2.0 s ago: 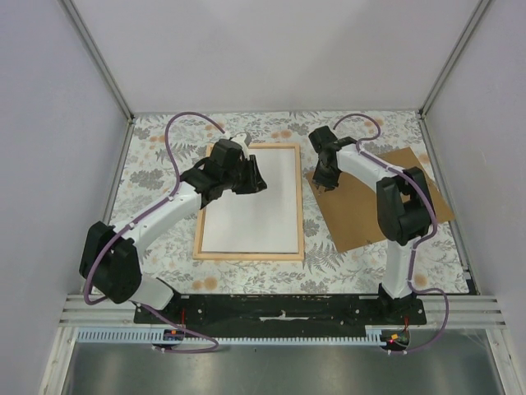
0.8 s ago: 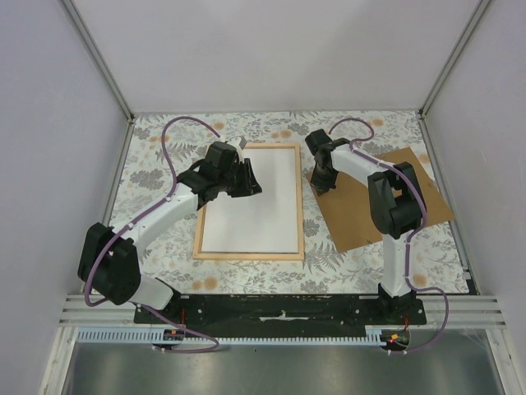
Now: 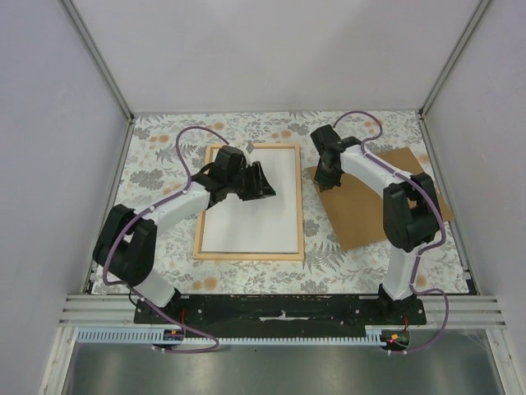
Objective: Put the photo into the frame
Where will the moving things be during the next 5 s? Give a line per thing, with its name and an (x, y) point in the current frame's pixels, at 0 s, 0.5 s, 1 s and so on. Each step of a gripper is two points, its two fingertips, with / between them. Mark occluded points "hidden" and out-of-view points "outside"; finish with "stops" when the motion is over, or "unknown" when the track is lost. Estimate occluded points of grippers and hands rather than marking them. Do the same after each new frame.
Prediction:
robot's left gripper: (265, 195)/(274, 193) (282, 190)/(290, 185) (291, 180)/(298, 175) (302, 198)/(310, 193) (310, 223)/(319, 218) (320, 228)/(329, 224) (319, 229)/(328, 225) (322, 229)/(331, 225) (324, 232)/(333, 227) stops
robot's right gripper: (323, 188)/(323, 188) (315, 191)/(315, 191) (316, 192)/(319, 193) (336, 194)/(344, 197) (347, 189)/(360, 195) (361, 182)/(383, 195) (377, 166)/(398, 184) (392, 154)/(410, 172) (404, 157)/(423, 174) (406, 164)/(426, 178) (402, 167)/(423, 182)

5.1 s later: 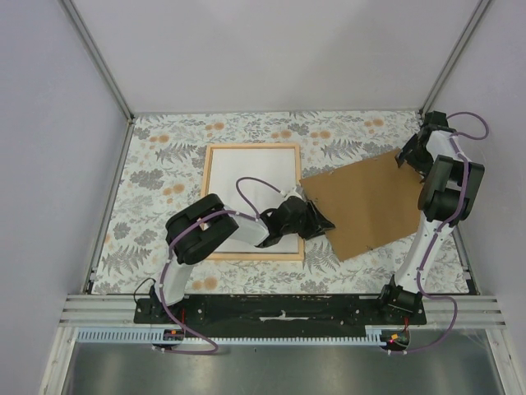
brown backing board: (372, 200) (372, 199) (365, 196) (361, 196) (361, 196) (360, 193) (358, 185) (364, 174) (342, 154) (308, 153) (281, 164)
robot's left gripper: (327, 231)/(334, 226) (328, 227)/(329, 227) (324, 216)/(325, 216) (320, 218)/(321, 218) (320, 219)/(320, 219) (321, 217)/(321, 217) (321, 210)/(321, 210) (316, 220)/(324, 213) (265, 183)/(275, 177) (271, 170)/(282, 170) (317, 186)/(327, 192)
robot's right gripper: (402, 167)/(422, 182) (401, 167)/(421, 181) (384, 160)/(405, 177) (369, 215)/(387, 236) (363, 227)/(375, 251) (372, 209)/(377, 232) (379, 210)/(380, 214) (388, 184)/(388, 184) (377, 152)/(377, 152) (346, 148)/(346, 148) (320, 155)/(320, 155)

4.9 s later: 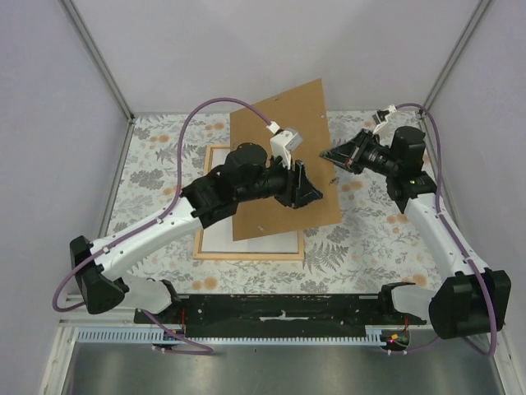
brown backing board: (281, 164) (278, 165) (276, 167) (276, 168) (276, 168) (277, 170) (277, 169) (271, 174) (257, 186) (252, 189) (250, 190)
robot's left gripper: (312, 188)/(321, 194) (334, 185)/(343, 190) (335, 180)/(343, 184) (334, 179)/(342, 182) (337, 184)/(345, 188) (329, 176)/(337, 179) (307, 167)/(316, 169) (215, 152)/(224, 148) (194, 170)/(202, 164) (195, 182)/(202, 175) (196, 182)/(203, 176)
robot's right gripper: (322, 154)/(322, 154) (317, 156)/(317, 156) (315, 158)/(315, 158) (315, 159)/(315, 159) (314, 159)/(314, 159) (315, 159)/(315, 159) (316, 160)/(316, 160) (312, 164)/(312, 164) (299, 177)/(299, 177) (290, 181)/(290, 181) (285, 183)/(285, 183)

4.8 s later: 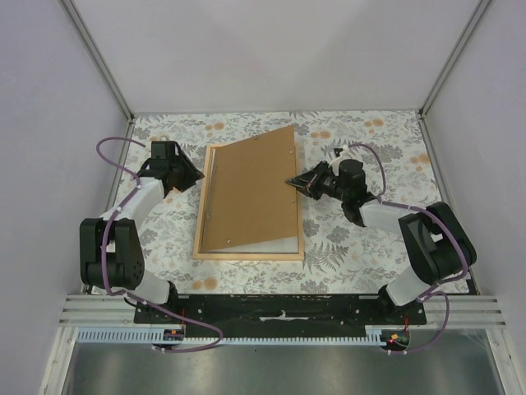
robot's left gripper: (195, 182)/(202, 176) (196, 182)/(203, 176) (198, 185)/(204, 179) (198, 188)/(205, 182) (198, 190)/(205, 184) (198, 189)/(204, 183) (198, 188)/(204, 182) (217, 191)/(224, 186) (244, 208)/(251, 205) stops
robot's right gripper: (287, 182)/(287, 182) (284, 184)/(284, 184) (283, 184)/(283, 184) (279, 185)/(279, 185) (280, 188)/(280, 188) (281, 192)/(284, 195) (291, 192)/(297, 195) (292, 199)/(301, 202) (291, 211)/(302, 213) (288, 217)/(299, 218) (294, 217)/(297, 217)

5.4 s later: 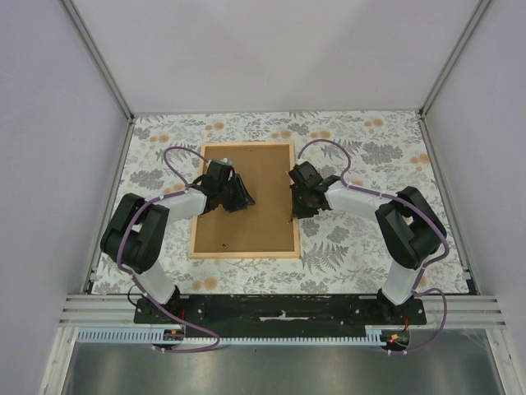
brown backing board: (246, 197) (246, 198) (246, 198) (247, 198) (247, 198) (247, 198) (247, 198) (247, 197) (248, 199) (254, 204) (265, 211)
wooden picture frame: (246, 198) (246, 199) (246, 199) (247, 199) (247, 199) (247, 199) (247, 199) (247, 198) (248, 200) (254, 205) (265, 211)
robot's left gripper: (247, 206)/(254, 203) (248, 206)/(255, 202) (248, 206)/(255, 202) (249, 205)/(256, 202) (249, 205)/(256, 202) (249, 205)/(256, 202) (249, 205)/(256, 202) (249, 204)/(256, 201) (249, 204)/(256, 201) (232, 173)/(246, 170) (215, 188)/(233, 188)
robot's right gripper: (293, 217)/(297, 217) (293, 218)/(297, 217) (292, 220)/(302, 217) (295, 171)/(310, 172) (288, 175)/(304, 175) (289, 174)/(299, 174) (294, 173)/(297, 173) (294, 173)/(297, 173) (295, 173)/(297, 173) (308, 182)/(310, 183) (315, 187)/(317, 187)

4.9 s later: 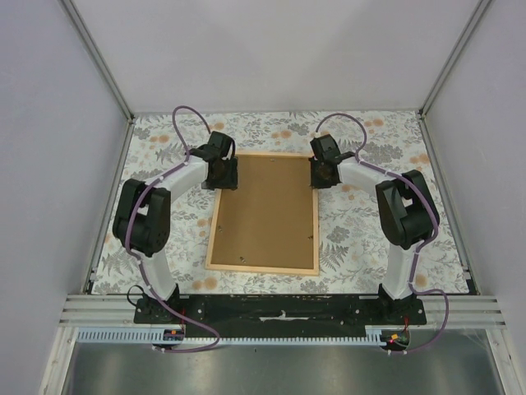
robot's left gripper: (215, 188)/(233, 188) (214, 185)/(230, 185) (216, 182)/(228, 181) (218, 182)/(225, 181) (218, 181)/(223, 181) (215, 180)/(226, 178) (208, 210)/(225, 207) (209, 223)/(223, 221) (211, 226)/(218, 225) (212, 226)/(216, 225) (212, 210)/(216, 209)

